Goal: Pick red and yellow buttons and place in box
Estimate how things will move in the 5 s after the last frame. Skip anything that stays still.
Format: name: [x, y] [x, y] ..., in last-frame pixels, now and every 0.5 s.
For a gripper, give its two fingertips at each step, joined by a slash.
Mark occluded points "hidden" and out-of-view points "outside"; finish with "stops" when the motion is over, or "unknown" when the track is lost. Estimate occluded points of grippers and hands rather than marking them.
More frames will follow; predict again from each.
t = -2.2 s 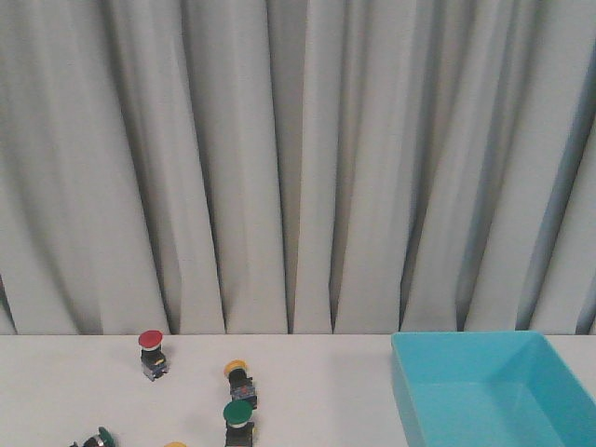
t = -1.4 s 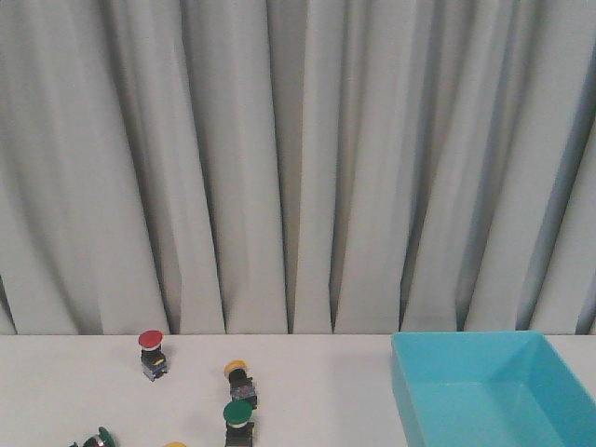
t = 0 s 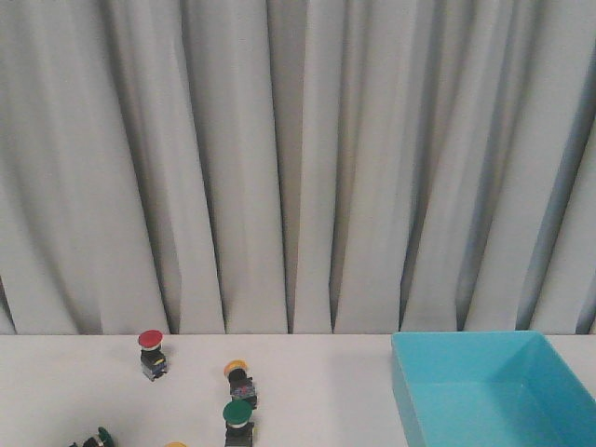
red push button: hidden hidden hidden hidden hidden hidden hidden hidden hidden [103, 385] [179, 264]
robot's left gripper: outside outside/[22, 257] outside/[50, 305] [55, 398]/[98, 408] [67, 431]/[108, 441] [72, 445]/outside outside outside outside [88, 360]/[114, 365] [164, 236]/[185, 232]
robot's right gripper: outside [585, 244]/outside [576, 263]/outside [571, 290]/outside [569, 301]/outside [569, 306]/outside [569, 306]/outside [569, 307]/outside [565, 306]/outside [561, 304]/outside [445, 336]/[481, 273]

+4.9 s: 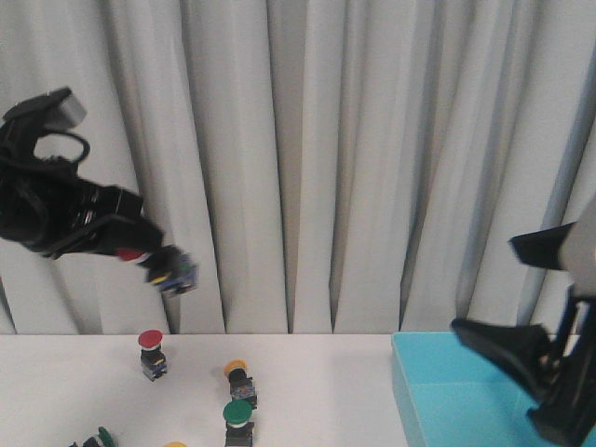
red push button: [160, 266] [271, 255] [346, 250] [369, 255] [391, 260] [413, 265] [414, 268] [413, 269] [412, 283] [480, 241] [583, 267]
robot's left gripper: [137, 243]/[161, 241] [238, 230]/[257, 220] [309, 234]/[332, 216] [360, 250]/[381, 225] [377, 254]/[397, 226] [380, 264]/[400, 234] [379, 260]/[401, 236] [381, 246]/[404, 233] [363, 213]/[410, 189] [220, 165]/[236, 181] [70, 183]/[70, 183]
robot's right gripper: [467, 323]/[508, 264] [401, 341]/[430, 269] [393, 322]/[421, 254] [396, 318]/[421, 249] [401, 305]/[427, 237] [392, 299]/[410, 252] [394, 295]/[408, 258] [393, 296]/[407, 260] [392, 315]/[406, 278] [464, 261]/[490, 234] [556, 308]/[589, 301]

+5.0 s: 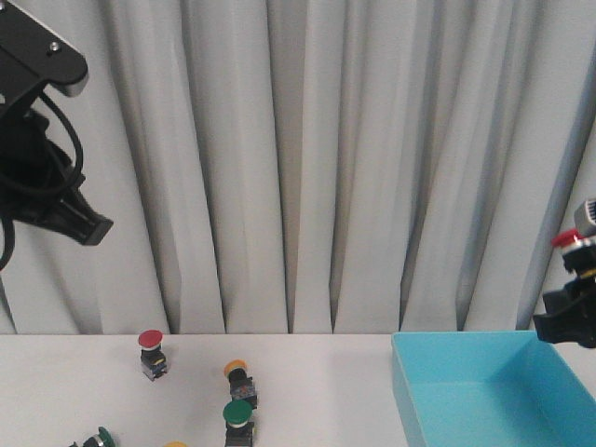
red push button: [583, 264] [563, 358] [505, 420] [481, 443] hidden hidden hidden hidden hidden hidden hidden
robot's left gripper: [71, 181]/[71, 181] [77, 226]/[77, 226] [78, 226]/[78, 226] [76, 228]/[76, 228] [76, 228]/[76, 228] [78, 226]/[78, 226] [75, 224]/[84, 229] [112, 340]/[166, 368] [142, 422]/[187, 445] [156, 434]/outside [147, 443]/outside
robot's right gripper: [556, 304]/[588, 297] [548, 403]/[577, 403] outside outside [476, 445]/[513, 435] [586, 194]/outside outside outside outside outside outside

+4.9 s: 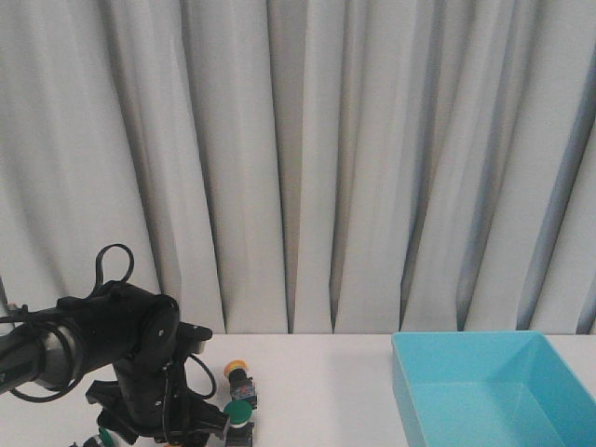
yellow push button: [175, 445] hidden hidden hidden hidden hidden [236, 309] [288, 285] [312, 278] [313, 284] [314, 285]
robot's left gripper: [149, 439]/outside outside outside outside outside [166, 367]/[191, 373] [227, 264]/[251, 268] [286, 250]/[305, 253] [290, 249]/[308, 254] [291, 255]/[308, 261] [291, 255]/[308, 261]
robot's right gripper: outside outside outside outside outside outside [441, 332]/[472, 269] [373, 325]/[403, 262] [347, 334]/[373, 265] [338, 324]/[367, 258] [333, 322]/[363, 258]

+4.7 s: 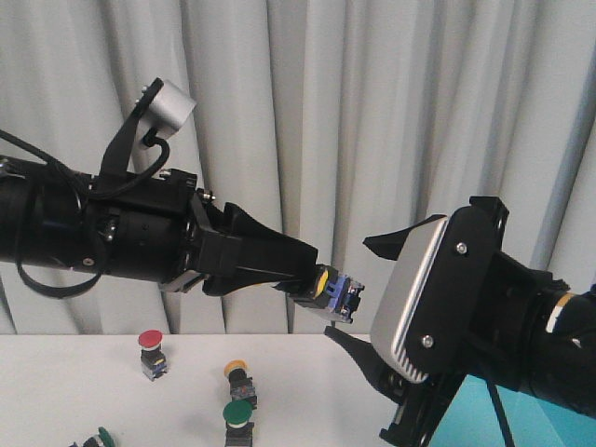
yellow push button: [314, 285] [314, 286] [316, 285] [318, 282] [318, 284] [330, 271] [438, 234] [558, 268] [530, 396] [513, 437] hidden
robot's left gripper: [291, 255]/[308, 262] [291, 254]/[308, 262] [296, 254]/[313, 260] [297, 251]/[314, 256] [295, 248]/[316, 251] [270, 221]/[303, 235] [70, 92]/[79, 97] [57, 288]/[57, 288] [59, 302]/[59, 302] [56, 308]/[56, 308] [55, 312]/[55, 312]
robot's right gripper: [337, 323]/[366, 257] [311, 330]/[340, 261] [310, 314]/[336, 256] [312, 306]/[328, 273] [312, 304]/[328, 271] [310, 306]/[327, 275] [447, 238]/[471, 222] [543, 316]/[566, 314] [524, 429]/[545, 428] outside outside

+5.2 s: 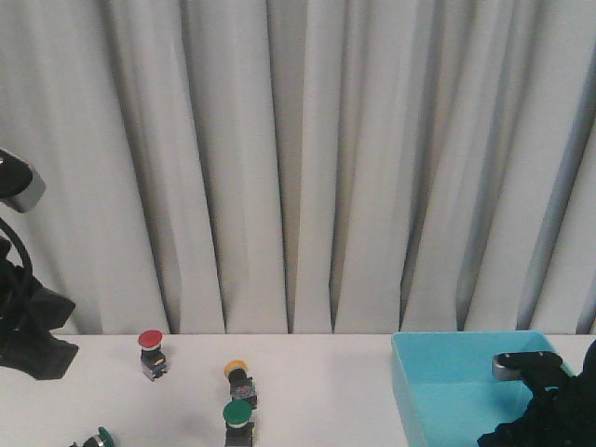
robot's left gripper: [58, 313]/[58, 313] [62, 306]/[62, 306] [66, 296]/[66, 296] [66, 296]/[66, 296] [57, 334]/[57, 334] outside outside stops
robot's right gripper: outside [517, 339]/[554, 338] outside outside outside outside outside outside outside outside outside

